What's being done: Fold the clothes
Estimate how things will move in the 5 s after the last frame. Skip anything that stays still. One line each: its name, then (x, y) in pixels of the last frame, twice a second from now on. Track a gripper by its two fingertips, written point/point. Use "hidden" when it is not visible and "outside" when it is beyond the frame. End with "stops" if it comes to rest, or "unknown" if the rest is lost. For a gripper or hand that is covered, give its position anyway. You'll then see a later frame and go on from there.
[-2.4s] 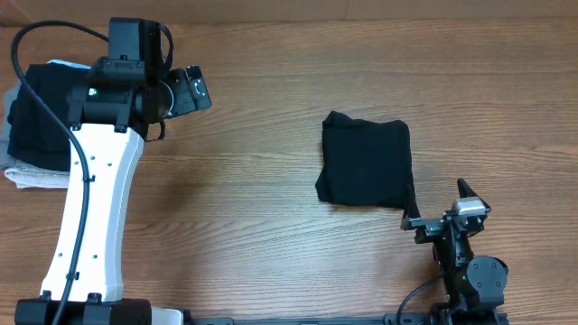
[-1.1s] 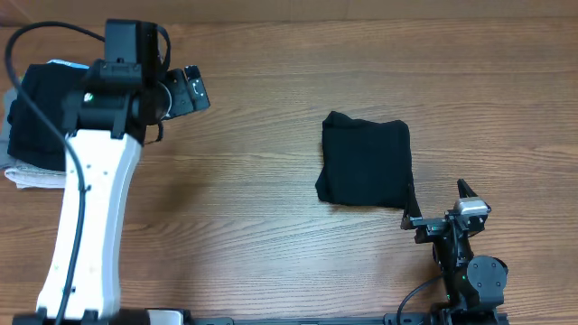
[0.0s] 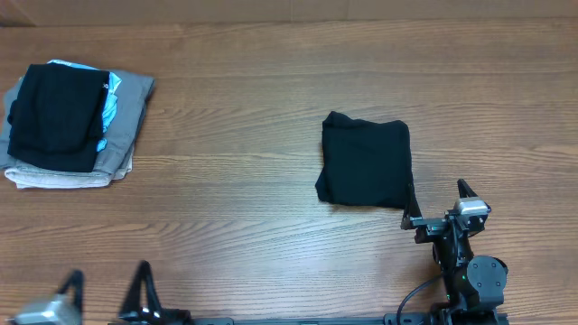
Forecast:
robot's left gripper: (86, 274)/(147, 263) (121, 288)/(172, 271) (110, 233)/(161, 222) (135, 185)/(180, 177) (148, 186)/(193, 182) (143, 183)/(191, 181) (107, 188)/(165, 190) (127, 199)/(179, 195) (122, 194)/(176, 192) (121, 170)/(182, 173) (126, 166)/(185, 162)
robot's right gripper: (408, 188)/(457, 182) (408, 188)/(456, 182) (408, 188)/(457, 182) (408, 188)/(457, 182) (408, 188)/(456, 182) (408, 188)/(456, 182) (408, 188)/(456, 182) (408, 188)/(456, 182) (408, 188)/(456, 182) (410, 185)/(455, 181) (436, 163)/(484, 167)

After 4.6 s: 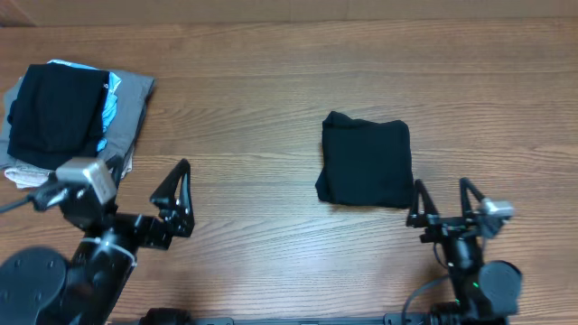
folded black garment: (366, 162) (366, 162) (366, 162) (366, 162) (366, 162) (357, 161) (347, 160) (339, 160) (339, 160) (339, 160) (312, 142)
robot's left gripper: (122, 160)/(183, 162) (125, 166)/(179, 161) (146, 183)/(151, 181) (239, 146)/(239, 146) (332, 160)/(335, 160) (346, 176)/(346, 176) (318, 167)/(318, 167) (291, 122)/(327, 129) (288, 132)/(316, 140) (294, 148)/(320, 156) (311, 153)/(312, 153)
robot's right gripper: (415, 183)/(459, 180) (432, 158)/(481, 160) (377, 155)/(415, 158) (407, 147)/(444, 159) (436, 150)/(474, 170) stops

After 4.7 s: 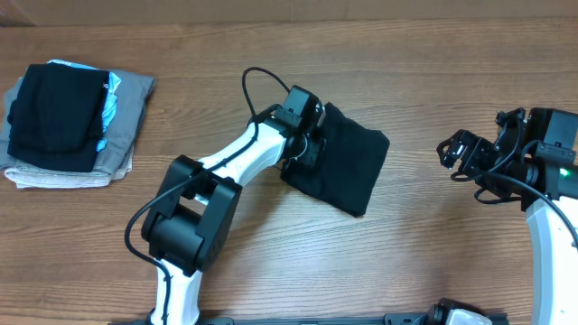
folded black garment: (339, 160) (295, 131) (251, 102) (196, 93) (138, 89) (80, 85) (69, 85) stops
robot's left gripper: (302, 151)/(317, 155) (305, 151)/(306, 152) (257, 95)/(258, 95) (116, 63)/(120, 62) (28, 49)/(31, 47) (44, 85)/(46, 83) (29, 131)/(49, 98) outside (50, 102)/(50, 101) (45, 108)/(46, 106) (70, 110)/(70, 110)

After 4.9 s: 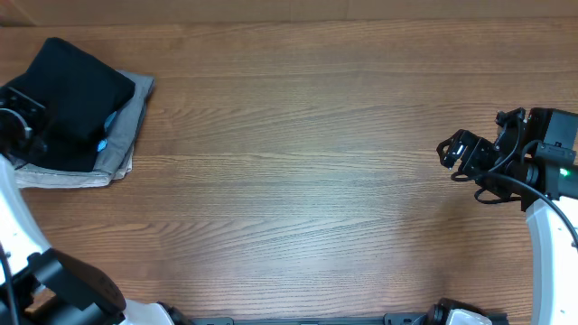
robot's left gripper: (56, 104)/(56, 104) (88, 133)/(88, 132) (95, 94)/(95, 93) (96, 120)/(123, 87) stops
robot's right gripper: (437, 150)/(475, 170) (437, 150)/(475, 170) (437, 150)/(475, 170) (437, 150)/(475, 170) (437, 150)/(475, 170) (437, 150)/(475, 169) (418, 190)/(469, 179) (430, 235)/(483, 213) (408, 190)/(457, 170) (403, 184)/(447, 175) (413, 184)/(456, 183)

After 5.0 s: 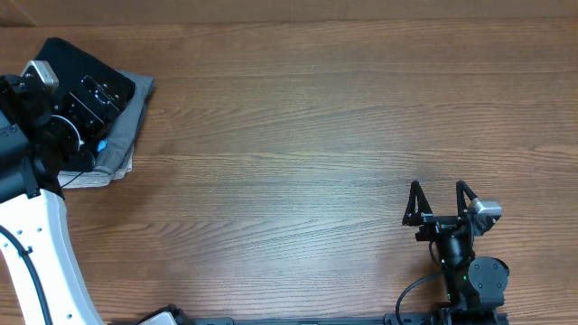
robot's left gripper: (96, 120)/(124, 87) (96, 120)/(124, 87) (96, 120)/(124, 87) (93, 123)/(122, 89) (133, 180)/(180, 168) (142, 215)/(187, 207) (155, 188)/(197, 184) (161, 192)/(207, 192) stops
robot's right gripper: (413, 184)/(456, 183) (403, 190)/(449, 180) stops

